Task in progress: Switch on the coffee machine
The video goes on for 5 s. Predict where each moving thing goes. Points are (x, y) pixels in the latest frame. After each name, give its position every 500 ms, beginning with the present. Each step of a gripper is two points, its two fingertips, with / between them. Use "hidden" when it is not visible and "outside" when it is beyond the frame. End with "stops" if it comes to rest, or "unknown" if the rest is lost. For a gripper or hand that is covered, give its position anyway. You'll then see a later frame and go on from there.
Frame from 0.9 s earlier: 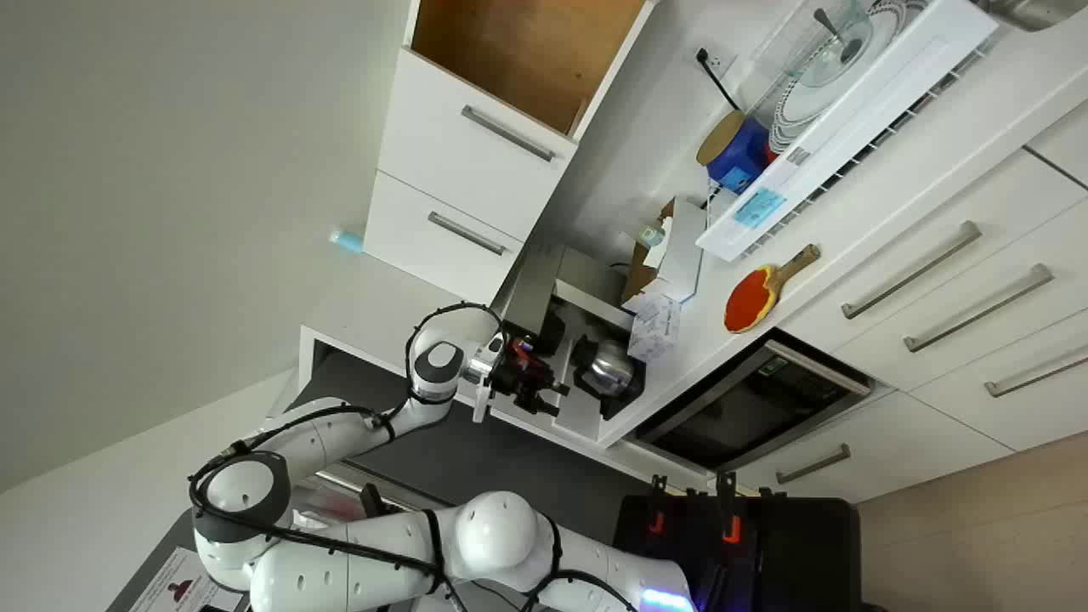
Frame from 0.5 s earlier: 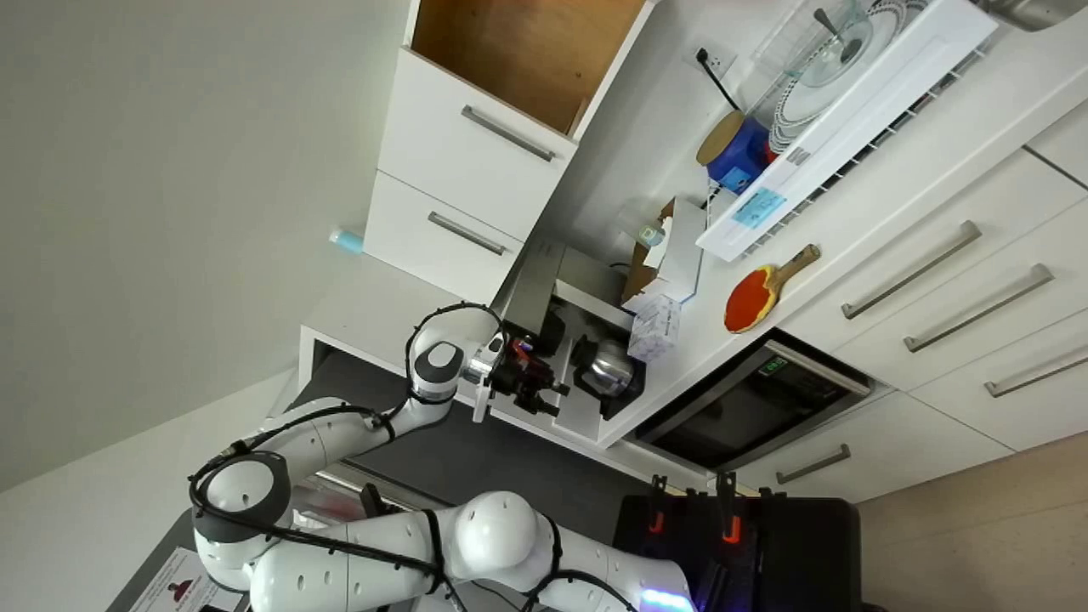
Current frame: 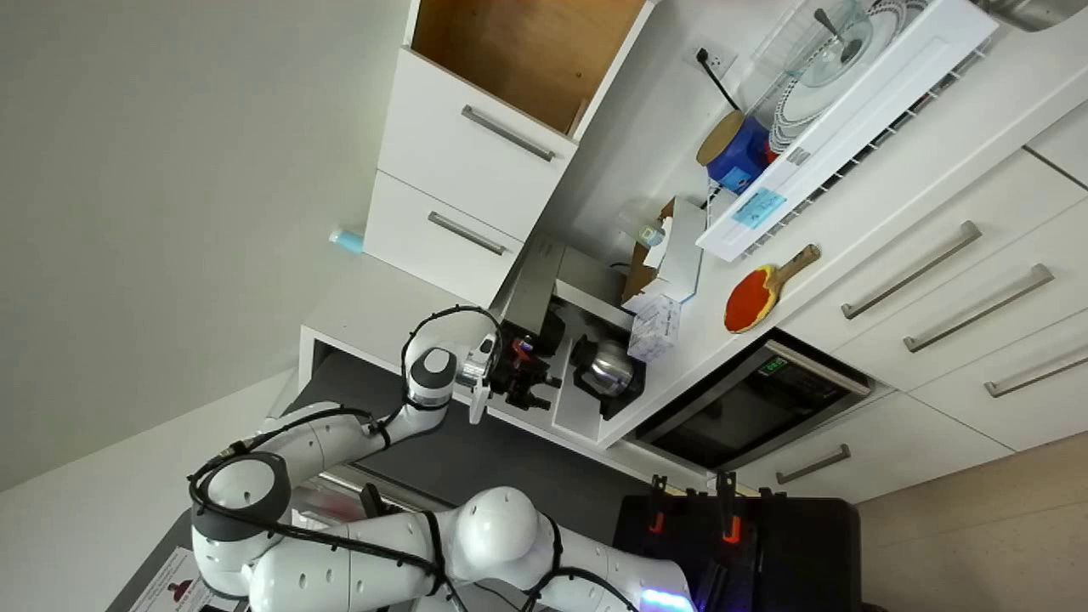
gripper: (561, 385)/(550, 405) (537, 378)/(527, 399) (522, 379)/(515, 392) (511, 383)/(510, 383) (507, 382)/(507, 382) (506, 381)/(506, 381) (502, 381)/(501, 381) (500, 376)/(500, 376) (502, 370)/(502, 370) stops

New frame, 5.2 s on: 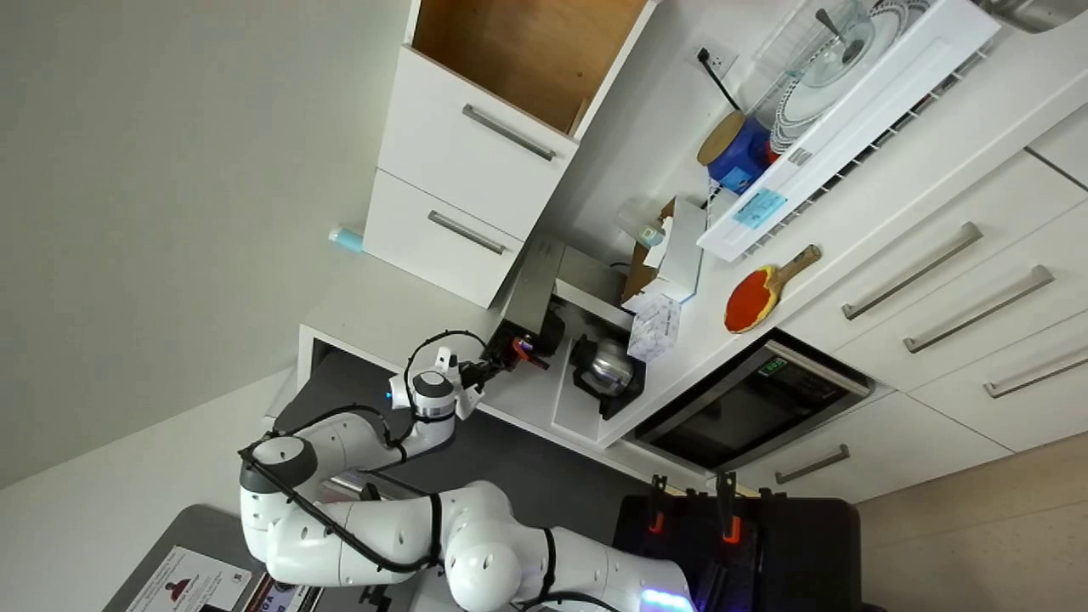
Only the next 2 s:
gripper: (508, 364)/(508, 364) (508, 364)/(508, 364) (499, 359)/(499, 359) (495, 359)/(495, 360) (475, 378)/(475, 378)

